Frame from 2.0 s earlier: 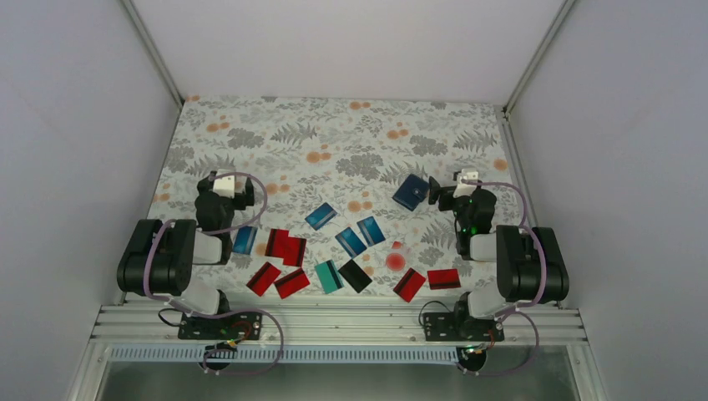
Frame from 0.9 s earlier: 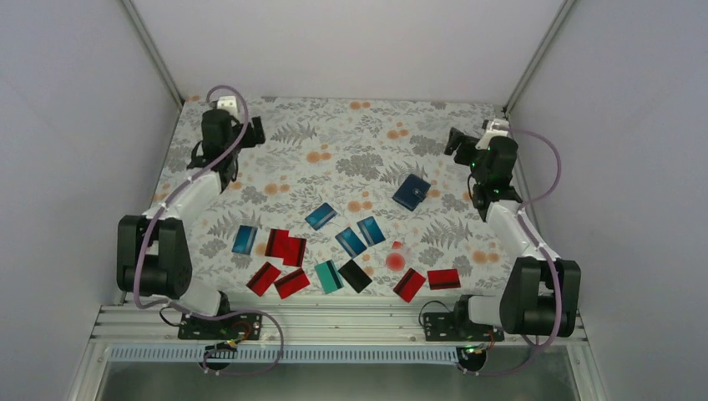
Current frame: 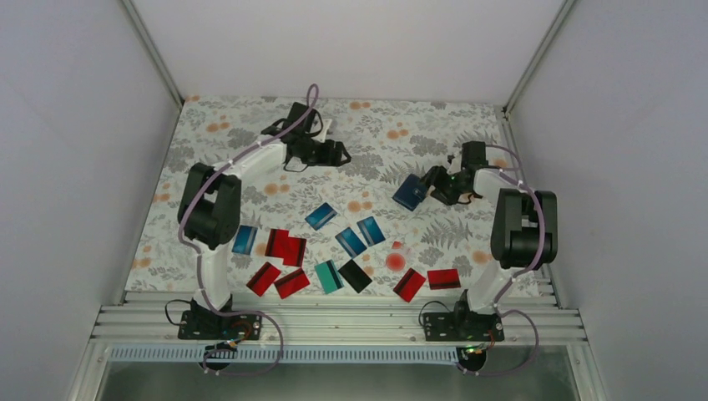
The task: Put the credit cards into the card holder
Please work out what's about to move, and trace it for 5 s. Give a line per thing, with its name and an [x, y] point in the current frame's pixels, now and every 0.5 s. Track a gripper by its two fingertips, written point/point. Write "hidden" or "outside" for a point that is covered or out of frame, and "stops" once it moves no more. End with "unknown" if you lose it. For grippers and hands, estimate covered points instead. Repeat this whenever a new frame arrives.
dark blue card holder: [410, 192] [410, 192] [406, 196] [403, 203] [403, 199] [403, 185] [404, 171] [407, 154] [411, 151] [402, 148] [373, 138]
robot's left gripper: [332, 160]/[350, 160] [359, 167]/[374, 168] [369, 171]/[383, 173] [384, 192]/[393, 193] [395, 202]/[399, 203] [399, 204]/[399, 204] [399, 178]/[400, 178] [398, 148]/[398, 148] [402, 145]/[402, 145] [396, 141]/[406, 138] [333, 132]/[339, 133]
robot's right gripper: [419, 182]/[432, 194] [421, 181]/[430, 189] [423, 185]/[424, 186] [420, 197]/[421, 198] [420, 202]/[421, 203] [421, 203]/[424, 206] [420, 173]/[438, 186] [418, 161]/[429, 171] [422, 147]/[425, 151] [416, 147]/[417, 148] [385, 130]/[385, 130]

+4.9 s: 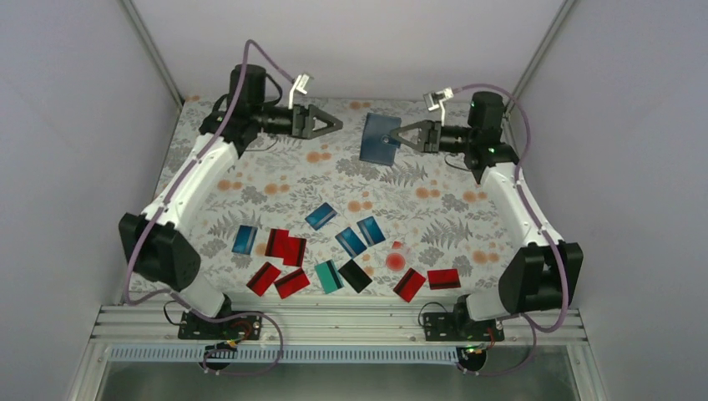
dark blue card holder: [379, 140] [352, 133] [343, 133] [336, 132] [337, 126] [344, 124] [344, 127] [344, 131] [344, 134] stops
robot's right gripper: [392, 134]/[392, 134] [361, 124]/[361, 124] [352, 128]/[352, 128] [355, 124]/[367, 123] [350, 122]/[365, 126] [344, 124]/[357, 130] [348, 121]/[359, 127] [349, 128]/[355, 133] [349, 132]/[354, 135] [350, 137]/[355, 139] [401, 177]/[406, 179]

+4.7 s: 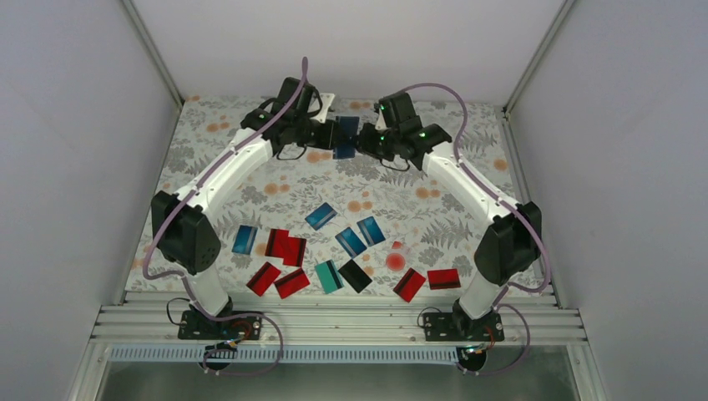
dark blue card holder: [345, 137] [349, 138] [352, 139] [355, 140] [355, 139] [356, 143] [353, 169] [352, 184] stops
robot's left gripper: [343, 137]/[345, 137] [338, 124]/[339, 125] [346, 137]/[348, 137] [353, 141]/[355, 141] [354, 140]/[355, 140] [355, 140]/[356, 140] [350, 169]/[355, 169] [328, 173]/[353, 176] [316, 170]/[339, 174] [338, 178]/[357, 187] [339, 175]/[352, 181]
robot's right gripper: [355, 142]/[360, 144] [404, 164]/[412, 167] [368, 145]/[381, 147] [358, 143]/[372, 144] [368, 146]/[377, 147] [370, 147]/[371, 148] [365, 181]/[366, 181] [361, 193]/[362, 194] stops

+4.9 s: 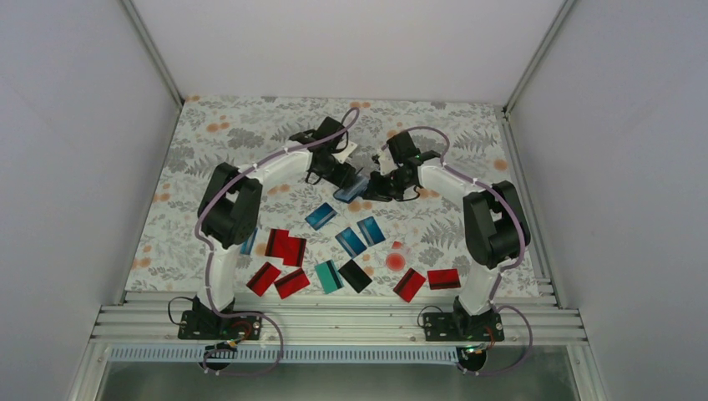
dark blue card holder: [352, 187] [351, 190] [351, 192] [349, 192] [351, 198] [353, 200] stops
robot's left gripper: [339, 176]/[353, 183] [337, 178]/[338, 178] [333, 185]/[333, 185] [338, 184]/[338, 184] [338, 194]/[338, 194] [338, 193]/[339, 193] [338, 192]/[338, 192] [338, 193]/[338, 193] [337, 196]/[337, 196] [335, 199]/[338, 198] [317, 190]/[333, 187]
robot's right gripper: [364, 197]/[365, 197] [372, 193]/[373, 193] [367, 182]/[375, 184] [359, 170]/[368, 174] [359, 186]/[367, 191] [358, 191]/[366, 196] [359, 195]/[369, 200] [357, 196]/[367, 202] [344, 189]/[353, 194] [338, 190]/[348, 195] [336, 189]/[345, 193]

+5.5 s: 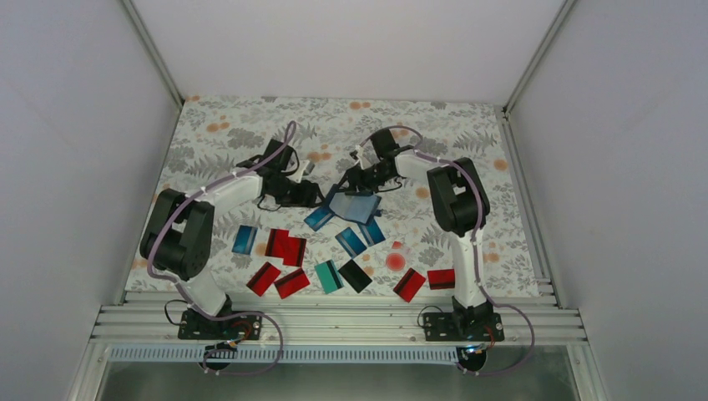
red card with black stripe: [292, 284] [292, 284] [292, 284] [292, 284] [292, 284] [292, 284] [290, 285] [289, 285] [287, 273] [286, 235] [321, 146]
robot's left gripper: [308, 202]/[325, 202] [294, 224]/[313, 223] [281, 259]/[303, 255] [268, 291]/[289, 281] [274, 297]/[292, 284] [277, 299]/[292, 286] [280, 298]/[291, 288] [279, 295]/[285, 290] [283, 285]/[283, 285] [290, 243]/[290, 243] [320, 149]/[320, 149]
robot's right gripper: [336, 191]/[345, 194] [339, 193]/[349, 196] [333, 205]/[343, 207] [313, 246]/[320, 242] [304, 270]/[310, 265] [300, 269]/[304, 266] [298, 275]/[300, 274] [298, 274]/[300, 273] [298, 272]/[300, 270] [314, 214]/[325, 212] [354, 146]/[368, 160]

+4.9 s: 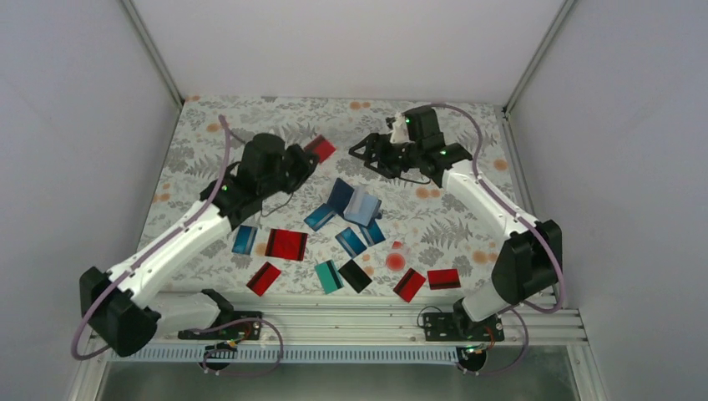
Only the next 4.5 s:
red card with black stripe: [319, 151] [339, 108] [345, 99] [349, 93] [349, 92] [352, 118] [348, 135] [345, 141] [339, 151] [330, 170]
robot's left gripper: [318, 157]/[318, 157] [338, 115]/[338, 115] [346, 107]/[346, 107] [345, 101]/[346, 100] [339, 112]/[348, 102] [302, 111]/[313, 108] [325, 135]/[330, 134] [336, 143]/[338, 142] [337, 148]/[337, 148] [325, 177]/[325, 177]
robot's right gripper: [351, 151]/[365, 163] [357, 108]/[364, 125] [354, 99]/[354, 103] [354, 92]/[355, 93] [354, 90]/[354, 91] [359, 118]/[359, 119] [354, 136]/[354, 136] [351, 139]/[351, 140] [350, 146]/[352, 148] [362, 189]/[371, 194]

